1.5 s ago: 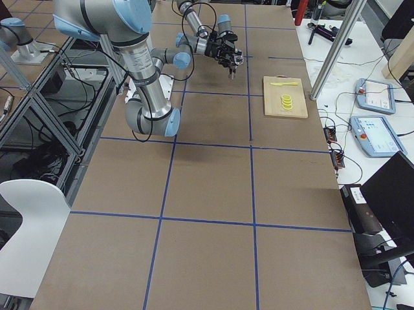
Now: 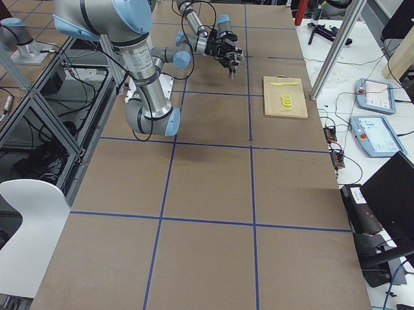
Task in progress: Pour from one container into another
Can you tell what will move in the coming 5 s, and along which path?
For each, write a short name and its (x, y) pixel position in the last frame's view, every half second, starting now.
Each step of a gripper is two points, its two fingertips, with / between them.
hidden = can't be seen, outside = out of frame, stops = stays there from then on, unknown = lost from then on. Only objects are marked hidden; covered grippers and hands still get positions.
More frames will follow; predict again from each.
steel jigger: (232, 70) (232, 70) (231, 69) (230, 68) (230, 62) (231, 55) (231, 48) (226, 44) (221, 41) (219, 38) (219, 35)
robot's left gripper: (232, 76)/(229, 76) (232, 76)/(229, 76) (231, 75)/(228, 76) (231, 75)/(228, 75) (230, 72)/(227, 73) (227, 63)/(224, 64) (232, 53)/(229, 54) (228, 48)/(226, 49) (221, 45)/(219, 46) (219, 40)/(218, 42) (219, 38)/(219, 40)
robot's right gripper: (239, 60)/(242, 53) (239, 56)/(242, 50) (238, 56)/(241, 51) (237, 61)/(240, 58) (236, 65)/(239, 63) stops

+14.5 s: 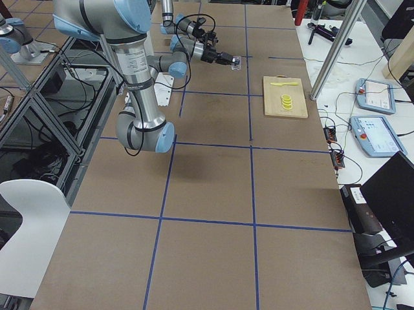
small clear glass cup: (236, 63) (236, 63) (236, 63) (236, 63) (236, 63) (236, 63) (236, 63) (236, 62) (235, 63) (234, 66) (232, 74)
robot's left gripper: (215, 45)/(210, 50) (216, 42)/(211, 47) (216, 40)/(211, 45) (217, 36)/(211, 40) (219, 29)/(212, 34) (228, 21)/(220, 27) (240, 12)/(232, 19) outside/(237, 6) outside outside outside
robot's right gripper: (236, 65)/(239, 63) (236, 65)/(239, 63) (236, 65)/(239, 63) (236, 65)/(239, 63) (236, 65)/(239, 63) (236, 65)/(239, 63) (236, 65)/(239, 63) (236, 64)/(239, 63) (235, 63)/(238, 63) (235, 65)/(238, 65) (233, 73)/(236, 75)

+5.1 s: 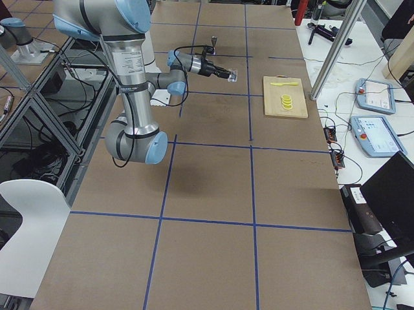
small clear glass cup: (232, 76) (230, 95) (228, 114) (227, 133) (223, 138) (221, 141) (220, 144) stops
robot's right gripper: (233, 75)/(235, 78) (231, 93)/(233, 97) (230, 113)/(231, 119) (229, 131)/(229, 138) (225, 135)/(224, 142) (223, 139)/(223, 145) (223, 141)/(223, 148) (223, 143)/(223, 150) (222, 140)/(221, 152) (222, 138)/(221, 151) (222, 136)/(222, 148)

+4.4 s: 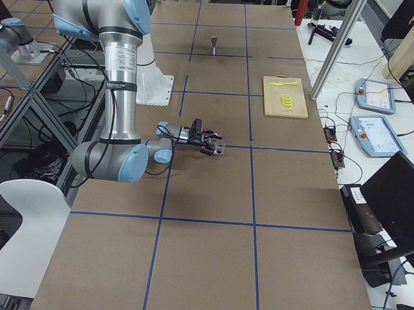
robot's right gripper: (222, 139)/(221, 152) (222, 136)/(222, 148) (224, 138)/(223, 147) (222, 135)/(222, 148) (224, 126)/(224, 138) (231, 121)/(232, 132) (250, 135)/(253, 147) (253, 160)/(261, 174) (236, 180)/(244, 199) (213, 198)/(216, 220) (206, 204)/(207, 227)

